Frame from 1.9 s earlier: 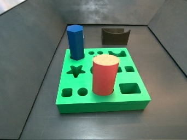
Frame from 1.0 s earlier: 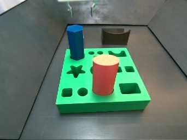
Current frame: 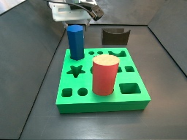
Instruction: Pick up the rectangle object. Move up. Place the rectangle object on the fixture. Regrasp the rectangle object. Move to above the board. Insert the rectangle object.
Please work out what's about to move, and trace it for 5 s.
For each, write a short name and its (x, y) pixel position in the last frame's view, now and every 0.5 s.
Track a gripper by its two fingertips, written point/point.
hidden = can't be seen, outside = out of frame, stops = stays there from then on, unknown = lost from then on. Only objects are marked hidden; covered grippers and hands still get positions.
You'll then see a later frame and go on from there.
light blue rectangular block: (78, 36) (78, 36) (78, 36) (79, 36) (78, 34) (78, 25) (77, 17) (77, 8) (78, 1) (82, 1) (87, 1)
gripper: (86, 32)/(70, 33) (86, 36)/(70, 38) (82, 37)/(75, 37) (82, 36)/(75, 37) (82, 34)/(75, 35) (82, 26)/(75, 27) (82, 18)/(74, 19) (81, 9)/(73, 10) outside/(73, 1) (87, 3)/(78, 3) (94, 4)/(85, 4)

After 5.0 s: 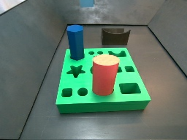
light blue rectangular block: (87, 1) (95, 1) (99, 0) (104, 0) (109, 1) (114, 1) (116, 8) (116, 20) (116, 28) (115, 31) (115, 31)
gripper: (94, 4)/(85, 4) (100, 4)/(91, 4) (105, 2)/(96, 2) (110, 1)/(101, 1) (116, 2)/(107, 1) (120, 2)/(111, 2) (119, 14)/(111, 14) (118, 28)/(111, 27) (118, 35)/(111, 35) (124, 31)/(108, 31) (126, 20)/(109, 20)

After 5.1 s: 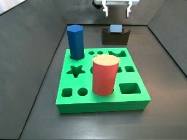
light blue rectangular block: (115, 31) (115, 31) (115, 31) (115, 31) (115, 31) (115, 31) (115, 31) (115, 31) (115, 31) (115, 31) (115, 26)
gripper: (127, 17)/(109, 16) (131, 6)/(111, 5) (134, 2)/outside (133, 1)/outside outside outside outside (128, 4)/(108, 3) (125, 19)/(107, 19) (123, 30)/(106, 30) (119, 27)/(112, 28)

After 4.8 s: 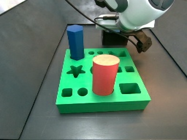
light blue rectangular block: (115, 31) (116, 18) (116, 7) hidden hidden hidden hidden hidden hidden hidden (132, 43)
gripper: (119, 31)/(112, 31) (120, 19)/(112, 20) (121, 3)/(112, 4) outside outside outside outside outside outside (129, 12)/(111, 12) (140, 41)/(124, 41)

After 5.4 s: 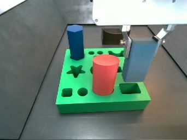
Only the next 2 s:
light blue rectangular block: (138, 60) (136, 69) (136, 71) (134, 78) (132, 85)
red cylinder: (105, 75) (105, 75) (105, 75) (104, 75) (103, 78)
gripper: (147, 55)/(131, 56) (144, 65)/(129, 65) (144, 66)/(129, 67) (142, 72)/(127, 72) (140, 81)/(125, 82)

